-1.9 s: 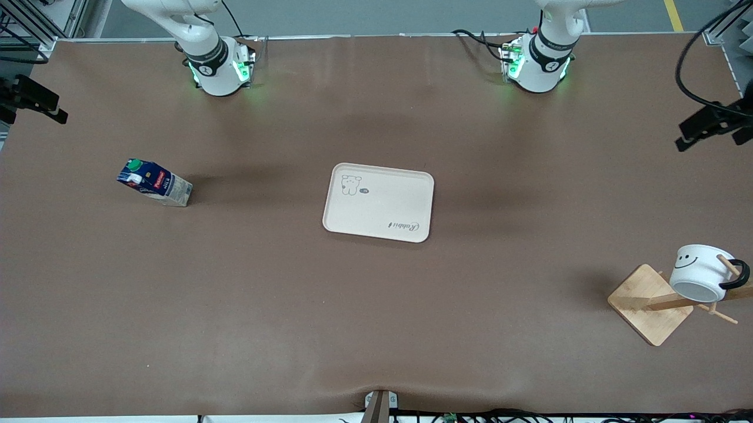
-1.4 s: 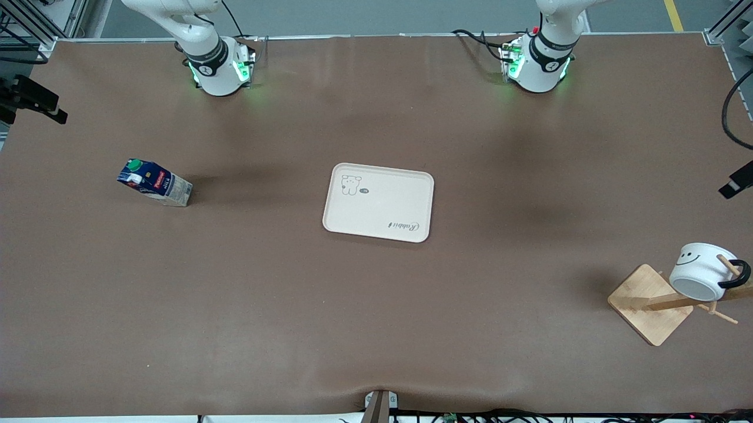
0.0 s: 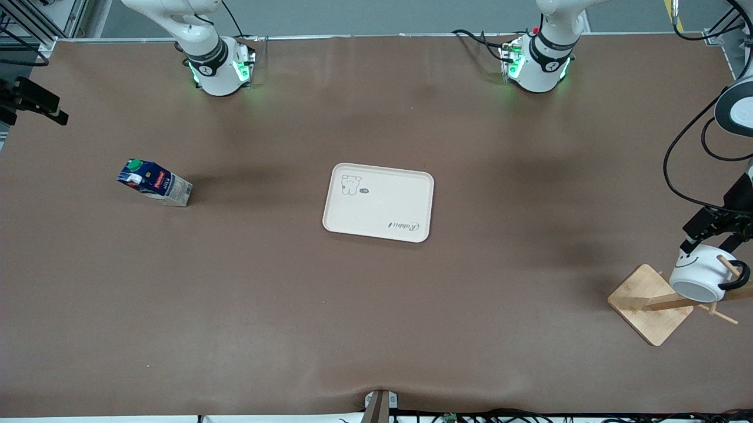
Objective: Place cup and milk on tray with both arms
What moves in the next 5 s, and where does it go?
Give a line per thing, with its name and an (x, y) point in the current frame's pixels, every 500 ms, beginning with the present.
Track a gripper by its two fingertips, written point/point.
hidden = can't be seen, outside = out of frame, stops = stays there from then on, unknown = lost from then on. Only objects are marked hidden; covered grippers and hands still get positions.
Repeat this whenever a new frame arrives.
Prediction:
white smiley mug: (704, 273) (704, 274) (702, 270) (693, 251) (683, 231) (645, 217) (556, 206) (459, 184) (418, 167) hidden hidden
robot's left gripper: (690, 246)/(727, 246) (679, 263)/(709, 264) (682, 266)/(687, 266) (677, 252)/(680, 252) (665, 222)/(668, 223) (641, 197)/(645, 198) (539, 191)/(542, 192) (430, 163)/(433, 163) (397, 165)/(399, 165) (397, 173)/(399, 173) (401, 175)/(404, 175)
robot's right gripper: (17, 121)/(65, 121) (18, 121)/(66, 122) (19, 123)/(66, 123) (23, 130)/(70, 130) (30, 142)/(77, 142) (44, 152)/(89, 151) (63, 165)/(104, 164) (65, 161)/(107, 160) (79, 170)/(117, 170) (103, 184)/(134, 185) (90, 183)/(121, 190)

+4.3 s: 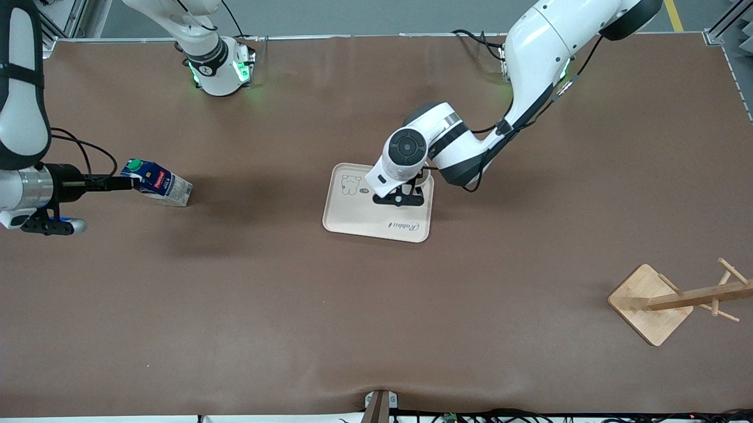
blue milk carton: (155, 183) (155, 183) (155, 183) (155, 183) (155, 183) (155, 183) (155, 183) (155, 183) (202, 182) (254, 180) (303, 179)
robot's left gripper: (396, 171)/(399, 171) (399, 174)/(402, 174) (399, 176)/(408, 176) (386, 186)/(416, 185) (437, 202)/(476, 197) (534, 221)/(578, 214) (585, 210)/(633, 199) (646, 169)/(701, 163) (656, 138)/(710, 134) stops
robot's right gripper: (105, 180)/(137, 182) (93, 184)/(124, 187) (87, 183)/(118, 191) (102, 189)/(134, 196) (106, 184)/(142, 189) (104, 185)/(138, 188) (113, 183)/(145, 186) (124, 181)/(144, 183) (131, 181)/(149, 183) (200, 177)/(218, 179) (287, 172)/(305, 176)

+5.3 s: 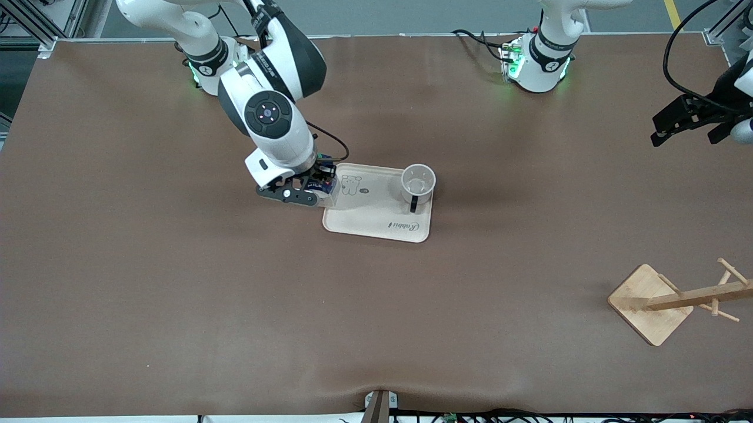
blue milk carton: (321, 181) (340, 179) stops
robot's left gripper: (656, 141)/(710, 137) (657, 141)/(711, 137) (657, 141)/(710, 137) (652, 141)/(704, 135) (635, 140)/(686, 134) (634, 143)/(685, 137) (638, 143)/(691, 138) (644, 142)/(697, 137) stops
robot's right gripper: (303, 176)/(321, 180) (326, 173)/(342, 175) (329, 175)/(348, 178) (323, 178)/(358, 182) (301, 163)/(338, 170) (279, 144)/(317, 153) (249, 153)/(291, 164) (176, 178)/(220, 185) (122, 180)/(168, 189) (60, 185)/(106, 189) (57, 172)/(99, 173)

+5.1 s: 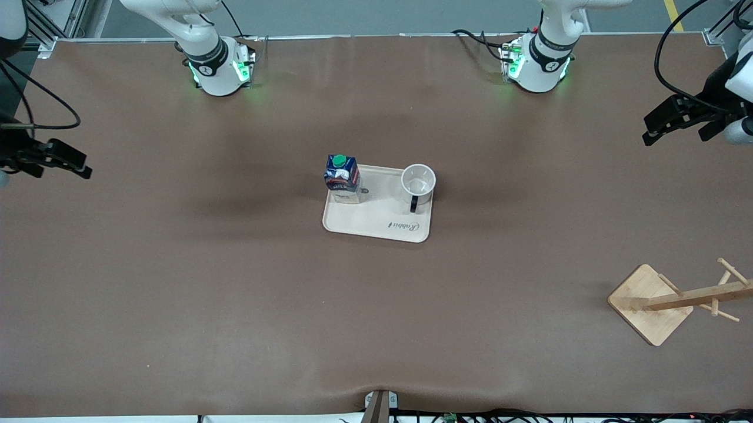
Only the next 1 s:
robot's right gripper: (45, 174)/(89, 175) (27, 172)/(76, 173) (17, 176)/(65, 171)

